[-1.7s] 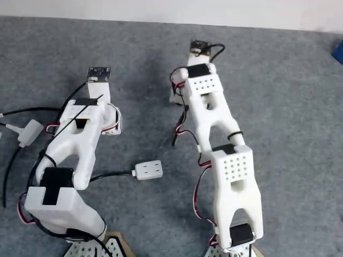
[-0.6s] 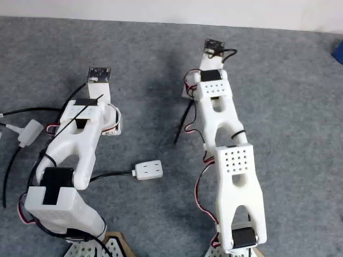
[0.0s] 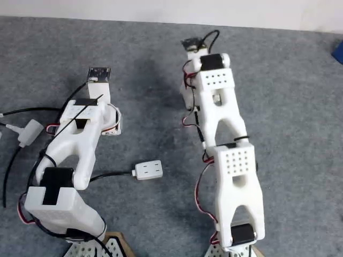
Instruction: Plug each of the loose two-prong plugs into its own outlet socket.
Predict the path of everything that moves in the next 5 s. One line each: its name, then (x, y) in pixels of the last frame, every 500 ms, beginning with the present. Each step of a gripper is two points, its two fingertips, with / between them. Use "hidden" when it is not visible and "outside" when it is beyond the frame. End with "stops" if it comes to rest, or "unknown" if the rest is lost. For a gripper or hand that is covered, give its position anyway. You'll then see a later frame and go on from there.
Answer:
white two-prong plug with black cord: (198, 121) (204, 167) (207, 187) (208, 190) (207, 188) (207, 189) (184, 176) hidden hidden hidden hidden
left gripper: (95, 125)/(106, 126) (95, 125)/(106, 126) (95, 125)/(106, 126) (95, 125)/(106, 126) (95, 126)/(106, 127) (95, 126)/(106, 126) (89, 106)/(111, 112) (89, 108)/(123, 117) (95, 123)/(140, 135) (99, 128)/(146, 140) (98, 129)/(148, 141)
right gripper: (189, 101)/(198, 99) (190, 149)/(197, 145) (190, 168)/(197, 163) (191, 168)/(198, 164) (190, 169)/(197, 164) (191, 168)/(198, 163) (166, 159)/(173, 154) (153, 156)/(160, 150) (148, 157)/(155, 151) (147, 157)/(154, 152) (148, 153)/(155, 147)

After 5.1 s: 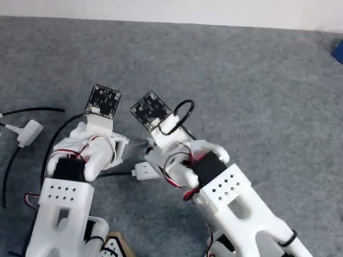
left gripper: (98, 129)/(148, 141) (85, 125)/(128, 131) (69, 120)/(103, 120) (69, 121)/(112, 119) (69, 121)/(114, 119) (69, 121)/(114, 119) (69, 121)/(114, 119) (69, 121)/(114, 119) (69, 121)/(114, 119) (69, 121)/(114, 119) (67, 118)/(115, 120)
right gripper: (148, 152)/(155, 146) (153, 158)/(160, 152) (154, 163)/(161, 157) (153, 161)/(160, 155) (153, 163)/(160, 157) (153, 165)/(160, 159) (154, 166)/(161, 160) (154, 166)/(161, 160) (154, 166)/(162, 161) (149, 143)/(162, 135) (171, 120)/(191, 112)

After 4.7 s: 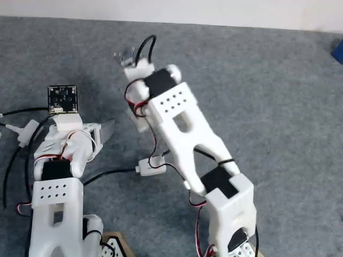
left gripper: (69, 121)/(114, 119) (66, 115)/(116, 120) (63, 110)/(118, 122) (69, 138)/(121, 146) (81, 155)/(124, 162) (88, 158)/(126, 165) stops
right gripper: (146, 127)/(162, 118) (187, 115)/(211, 109) (229, 103)/(260, 100) (235, 141)/(264, 140) (235, 153)/(260, 153) (232, 155)/(256, 155) (229, 171)/(251, 169) (227, 178)/(250, 176) stops

